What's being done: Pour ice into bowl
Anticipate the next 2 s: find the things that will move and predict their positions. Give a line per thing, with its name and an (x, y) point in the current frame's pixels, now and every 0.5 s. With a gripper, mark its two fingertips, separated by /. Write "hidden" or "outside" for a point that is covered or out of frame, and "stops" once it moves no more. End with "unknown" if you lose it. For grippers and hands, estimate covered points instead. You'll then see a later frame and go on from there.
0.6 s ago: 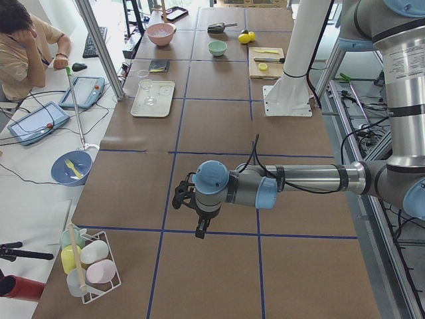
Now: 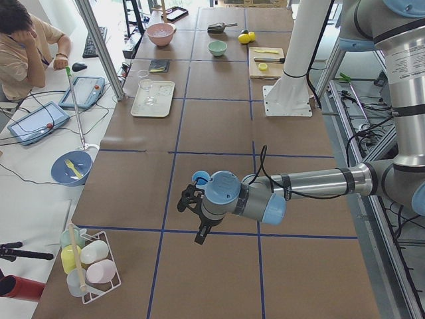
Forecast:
robot's left gripper: (201, 237)/(212, 216) (205, 231)/(214, 209) (200, 237)/(207, 214) (204, 241)/(209, 217) (213, 237)/(214, 212)

